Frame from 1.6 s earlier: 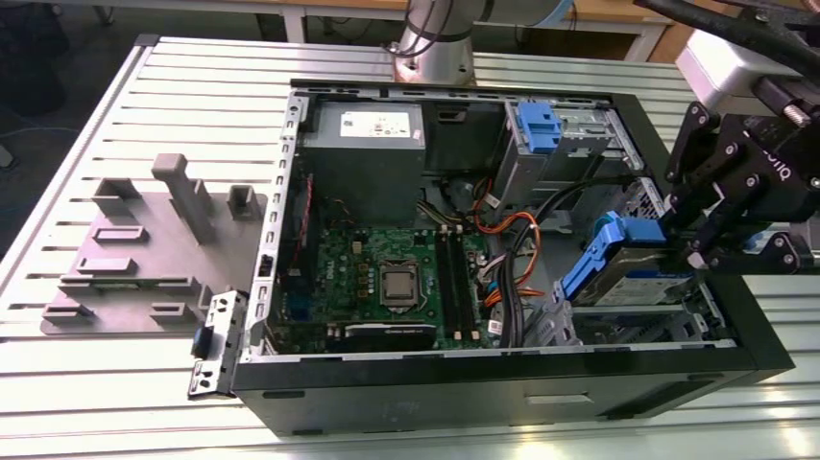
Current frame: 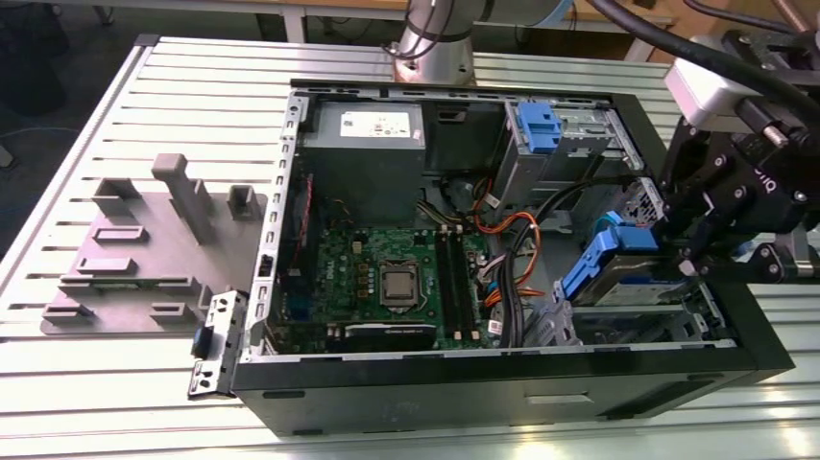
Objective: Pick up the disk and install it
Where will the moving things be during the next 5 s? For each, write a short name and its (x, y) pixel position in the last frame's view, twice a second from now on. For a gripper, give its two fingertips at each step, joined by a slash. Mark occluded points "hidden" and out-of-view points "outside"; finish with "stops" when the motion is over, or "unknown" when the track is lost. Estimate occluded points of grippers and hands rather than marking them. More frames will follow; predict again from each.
hard disk in blue caddy: (619, 275) (618, 277) (616, 279) (615, 281) (611, 293) (607, 305) stops
gripper: (658, 249)/(670, 276) (653, 254)/(665, 281) (650, 258)/(661, 285) (650, 258)/(661, 285) (649, 256)/(662, 287) (647, 255)/(661, 289) (640, 257)/(653, 291) (636, 263)/(649, 296) stops

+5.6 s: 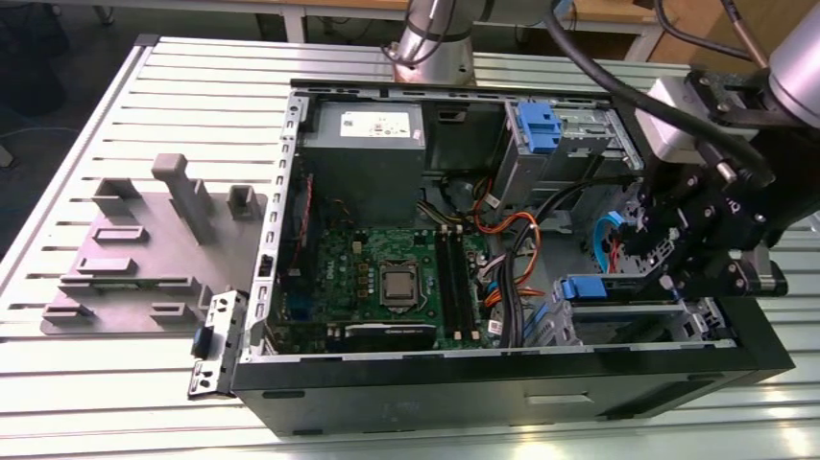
gripper: (639, 258)/(653, 292) (645, 252)/(659, 286) (644, 250)/(658, 284) (639, 241)/(652, 274) (633, 231)/(646, 263) (627, 220)/(639, 251) (625, 219)/(637, 249) (625, 222)/(637, 252) (624, 225)/(635, 255) (624, 225)/(635, 255) (626, 232)/(632, 248)

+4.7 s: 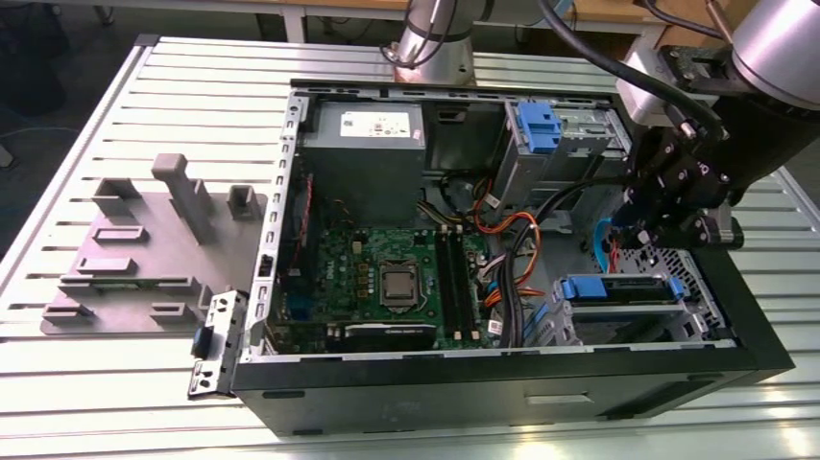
gripper: (624, 227)/(634, 253) (626, 232)/(632, 249) (626, 234)/(631, 247) (627, 235)/(631, 246) (627, 235)/(631, 246) (627, 230)/(633, 247) (629, 227)/(635, 244) stops

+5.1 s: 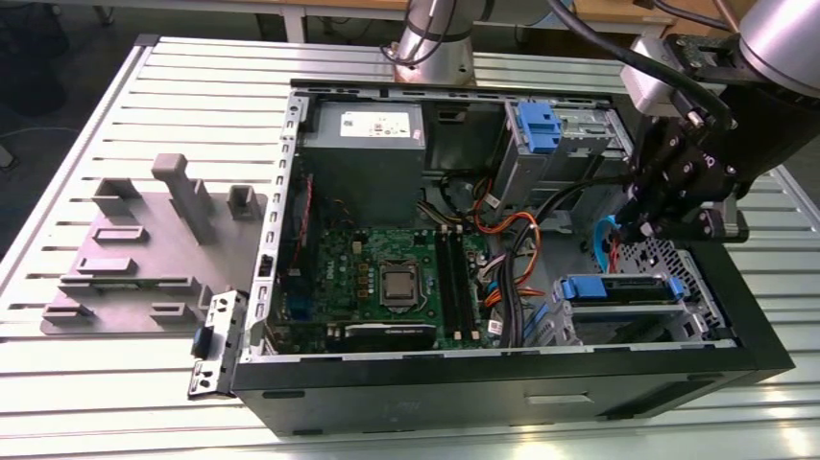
gripper: (630, 229)/(634, 242) (627, 228)/(634, 246) (625, 231)/(632, 249) (625, 231)/(632, 249) (626, 235)/(630, 246) (626, 236)/(630, 245) (628, 238)/(631, 248) (631, 246)/(635, 256) stops

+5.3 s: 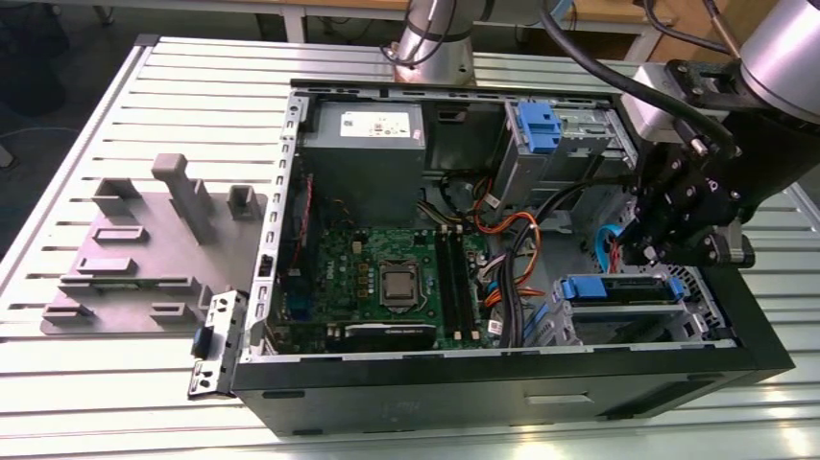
gripper: (632, 249)/(639, 266) (633, 255)/(640, 273) (633, 257)/(640, 274) (634, 259)/(639, 272) (635, 262)/(638, 268) (636, 265)/(639, 270) (638, 268)/(640, 274) (639, 272)/(641, 277) stops

